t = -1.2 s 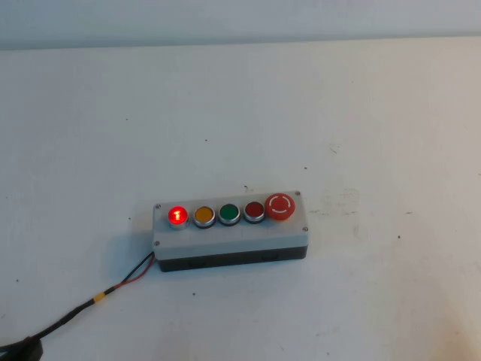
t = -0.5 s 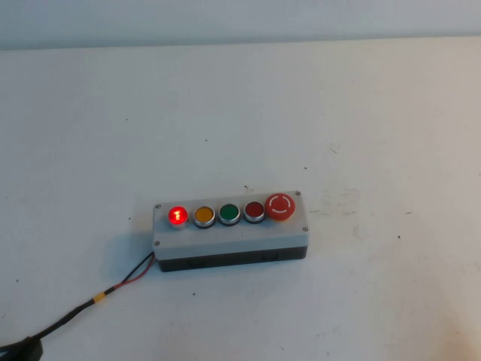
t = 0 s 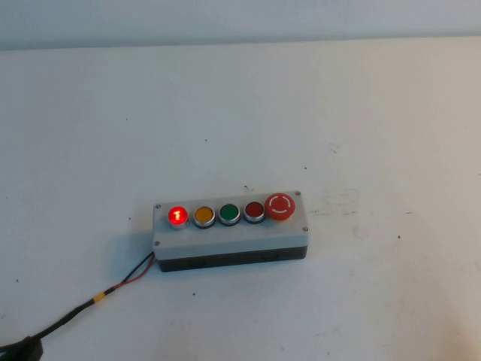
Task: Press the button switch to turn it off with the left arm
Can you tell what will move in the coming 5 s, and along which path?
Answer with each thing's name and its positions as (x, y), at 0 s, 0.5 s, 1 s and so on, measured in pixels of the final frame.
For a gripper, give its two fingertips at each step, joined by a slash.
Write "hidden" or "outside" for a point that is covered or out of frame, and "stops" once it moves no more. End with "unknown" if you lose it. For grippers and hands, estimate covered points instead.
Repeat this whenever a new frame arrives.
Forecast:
robot's left gripper: (35, 352)/(35, 352) (18, 305)/(18, 305) (58, 296)/(58, 296) (158, 218)/(158, 218) (184, 208)/(184, 208) (179, 211)/(179, 211) (178, 215)/(178, 215) (148, 145)/(148, 145) (68, 226)/(68, 226) (45, 230)/(45, 230) outside

